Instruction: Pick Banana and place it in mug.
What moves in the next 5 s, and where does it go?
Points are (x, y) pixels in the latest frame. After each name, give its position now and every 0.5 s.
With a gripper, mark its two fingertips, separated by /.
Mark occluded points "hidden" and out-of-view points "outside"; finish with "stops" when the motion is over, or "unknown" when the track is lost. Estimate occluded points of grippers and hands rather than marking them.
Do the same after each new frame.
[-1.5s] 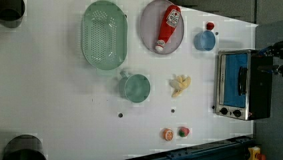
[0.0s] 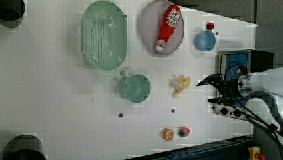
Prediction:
peeled yellow toy banana: (180, 85) (180, 86) (180, 87) (195, 85) (220, 82) (245, 79) (226, 81) (190, 85) (158, 89) (145, 92) (145, 91)
black two-finger robot gripper: (196, 85)/(207, 101) (186, 82)/(196, 95) (176, 83)/(185, 95) (187, 83)/(195, 93) (212, 81)/(220, 91) (237, 79)/(244, 89) (218, 81)/(225, 90) (183, 85)/(190, 94) (150, 89)/(158, 96) (139, 88)/(146, 98) (140, 83)/(150, 100)

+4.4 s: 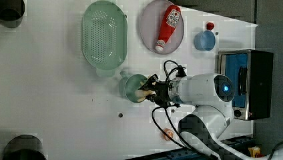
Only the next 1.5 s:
peeled yellow toy banana: (145, 92) (148, 92) (135, 87) (135, 87)
black two-finger robot gripper: (138, 89)/(145, 97) (140, 84)/(150, 101) (145, 79)/(154, 99) (187, 74)/(197, 96)

